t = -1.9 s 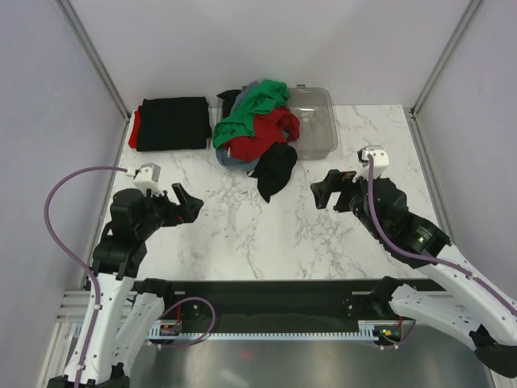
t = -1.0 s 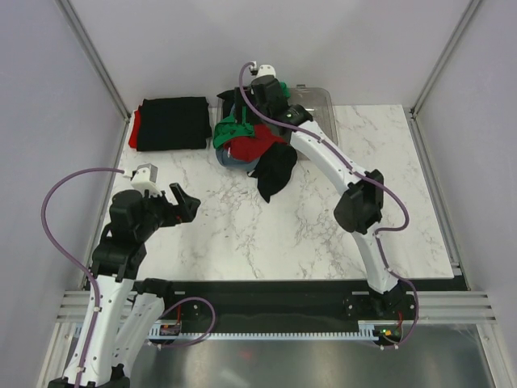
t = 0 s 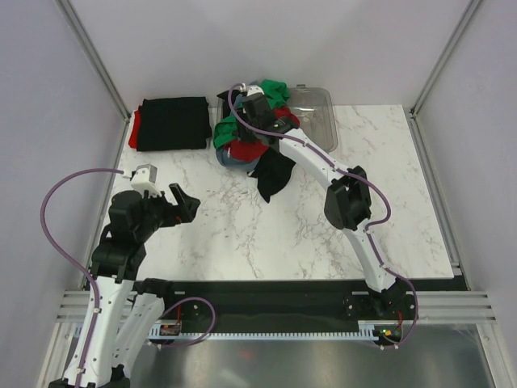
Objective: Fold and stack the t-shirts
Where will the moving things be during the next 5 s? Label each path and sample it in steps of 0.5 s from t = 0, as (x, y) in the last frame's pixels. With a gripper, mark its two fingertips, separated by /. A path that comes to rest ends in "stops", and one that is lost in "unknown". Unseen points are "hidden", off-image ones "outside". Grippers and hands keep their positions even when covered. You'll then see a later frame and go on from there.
green t-shirt: (251, 112) (251, 112) (251, 112) (251, 112) (251, 112) (250, 113) (242, 119) (234, 125) (289, 200) (338, 270) (318, 260)
crumpled red t-shirt: (262, 133) (262, 133) (262, 133) (262, 133) (262, 133) (262, 132) (267, 127) (272, 123) (270, 122) stops
robot's right gripper: (237, 134)/(245, 133) (238, 130)/(244, 129) (235, 122)/(241, 121) (235, 123)/(243, 122) (236, 126)/(243, 125) (238, 130)/(242, 130) (240, 123)/(240, 123) (217, 70)/(217, 70) (425, 60)/(425, 60) (246, 172)/(270, 161) (302, 129)/(329, 130)

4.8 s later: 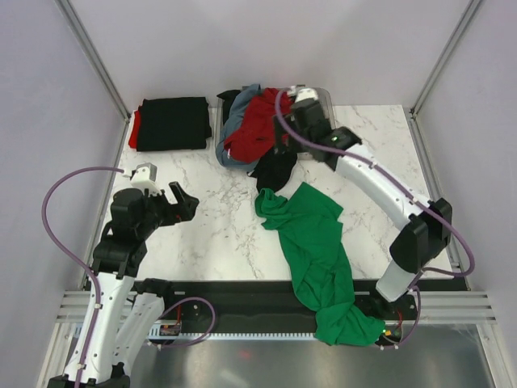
clear plastic bin: (278, 123) (278, 123) (272, 123) (358, 151) (400, 152) (403, 145) (405, 138) stops
crumpled red t-shirt: (267, 123) (267, 123) (263, 122) (356, 139) (391, 141) (393, 135) (393, 129) stops
blue-grey t-shirt: (242, 128) (242, 128) (237, 126) (333, 128) (382, 129) (384, 122) (385, 115) stops
crumpled black t-shirt: (274, 167) (274, 167) (267, 165) (320, 173) (342, 160) (342, 149) (341, 139) stops
robot's left gripper: (171, 203)/(197, 199) (171, 203)/(197, 199) (172, 204)/(197, 200) (171, 204)/(197, 200) (172, 204)/(197, 200) (172, 204)/(198, 200) (203, 208)/(229, 206) (316, 217)/(339, 227) (335, 223)/(352, 232) (335, 227)/(350, 235) (336, 224)/(344, 229)
robot's right gripper: (276, 143)/(304, 139) (314, 131)/(337, 134) (327, 143)/(329, 143) (393, 190)/(394, 192) (399, 200)/(400, 203) (387, 175)/(388, 185) (402, 153)/(411, 179) (393, 183)/(409, 208) (385, 188)/(404, 212) (383, 192)/(403, 215) (381, 192)/(401, 214)

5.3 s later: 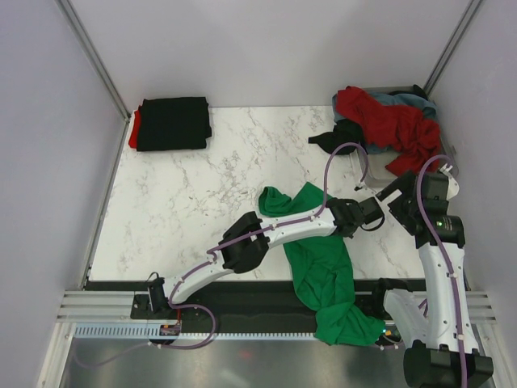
green t-shirt: (320, 259) (320, 259) (321, 262) (321, 262) (304, 245) (267, 204) (231, 195) (230, 198) (229, 197) (229, 196) (239, 196)
robot's left gripper: (339, 226)/(341, 228) (336, 223)/(336, 223) (321, 205)/(322, 206) (305, 217)/(305, 217) (234, 202)/(234, 202) (185, 195)/(185, 195) (158, 199)/(158, 199) (166, 203)/(166, 203) (156, 191)/(156, 191) (152, 186)/(152, 186) (152, 186)/(152, 186)
robot's right gripper: (380, 194)/(400, 216) (379, 194)/(399, 216) (377, 195)/(397, 216) (360, 210)/(380, 229) (321, 249)/(339, 258) (314, 186)/(314, 186) (291, 168)/(310, 171) (240, 208)/(259, 206) (231, 211)/(247, 207) (246, 207)/(246, 207) (304, 166)/(310, 167)

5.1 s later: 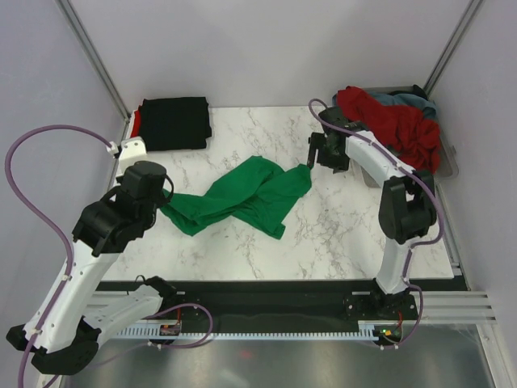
green t-shirt: (243, 196) (244, 197) (245, 197) (245, 197) (245, 197) (229, 193) (219, 192) (252, 211) (250, 209) (285, 214) (294, 222)
robot's left gripper: (153, 187)/(153, 187) (162, 197)/(162, 197) (163, 198)/(163, 198) (164, 199)/(164, 199) (163, 200)/(163, 200) (148, 167)/(148, 167) (74, 120)/(74, 120) (18, 144)/(18, 144) (143, 65)/(143, 65) (205, 131)/(226, 128) (206, 177)/(229, 172)
robot's right gripper: (311, 167)/(332, 171) (279, 216)/(298, 214) (275, 235)/(289, 234) (275, 238)/(285, 237) (277, 237)/(277, 237) (280, 187)/(280, 187) (406, 135)/(406, 135) (445, 138)/(445, 138) (402, 102)/(402, 102) (330, 149)/(353, 151) (328, 170)/(352, 174)

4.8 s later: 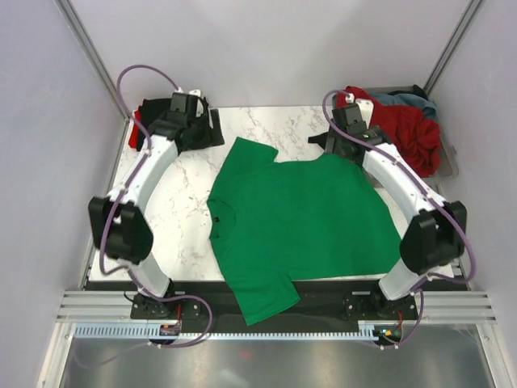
green t-shirt: (294, 222) (294, 222) (280, 210) (273, 202) stops
robot's left gripper: (200, 146)/(224, 142) (228, 207)/(248, 201) (217, 189)/(235, 181) (198, 181)/(217, 173) (205, 216)/(229, 213) (211, 284)/(231, 284) (221, 292)/(235, 291) (227, 290)/(227, 290) (222, 281)/(222, 281) (221, 274)/(221, 274) (203, 254)/(203, 254)
robot's right gripper: (335, 149)/(361, 154) (314, 186)/(336, 188) (296, 174)/(316, 177) (273, 162)/(294, 165) (298, 164)/(324, 167) (343, 209)/(368, 220) (354, 210)/(378, 226) (363, 222)/(383, 238) (367, 233)/(371, 237) (367, 234)/(367, 234) (363, 244)/(363, 244)

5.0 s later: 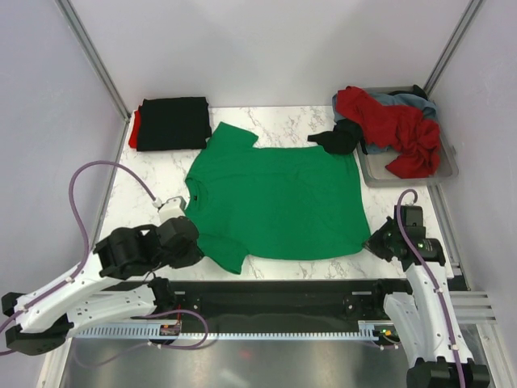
green t-shirt: (271, 202) (271, 197) (271, 188) (271, 185) (271, 184) (271, 184) (271, 184) (269, 179) (268, 169) (264, 204) (264, 211)
robot's left gripper: (202, 253)/(202, 253) (201, 218)/(201, 218) (201, 191)/(201, 191) (203, 171)/(203, 171) (197, 168)/(209, 168) (176, 201)/(198, 196) (180, 223)/(200, 211) (190, 224)/(195, 221) (179, 174)/(179, 174) (180, 229)/(181, 226) (169, 250)/(179, 235)
robot's right gripper: (363, 244)/(363, 244) (361, 229)/(361, 229) (360, 205)/(360, 205) (359, 198)/(359, 198) (351, 182)/(366, 194) (357, 202)/(374, 216) (356, 217)/(367, 226) (360, 219)/(360, 219) (365, 193)/(365, 193) (357, 240)/(357, 240) (352, 240)/(368, 259)

